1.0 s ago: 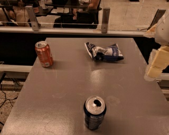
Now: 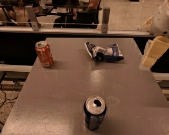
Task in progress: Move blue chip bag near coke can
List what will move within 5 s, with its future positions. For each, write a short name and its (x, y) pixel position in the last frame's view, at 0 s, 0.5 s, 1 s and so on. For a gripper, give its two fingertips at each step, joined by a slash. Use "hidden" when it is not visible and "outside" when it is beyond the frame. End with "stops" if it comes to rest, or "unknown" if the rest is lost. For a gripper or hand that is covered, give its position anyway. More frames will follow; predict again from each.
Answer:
blue chip bag: (104, 52) (104, 52) (104, 52) (104, 52) (104, 52) (104, 53) (104, 53) (102, 53) (99, 50) (91, 46) (81, 45)
robot gripper: (144, 69)/(143, 60) (133, 58)/(133, 50) (125, 52)/(125, 45) (118, 49)/(118, 42) (114, 53)/(114, 45) (111, 57)/(112, 49) (109, 60)/(109, 51) (107, 59)/(107, 51) (104, 53)/(104, 48) (97, 49)/(96, 44) (87, 47)/(87, 42)

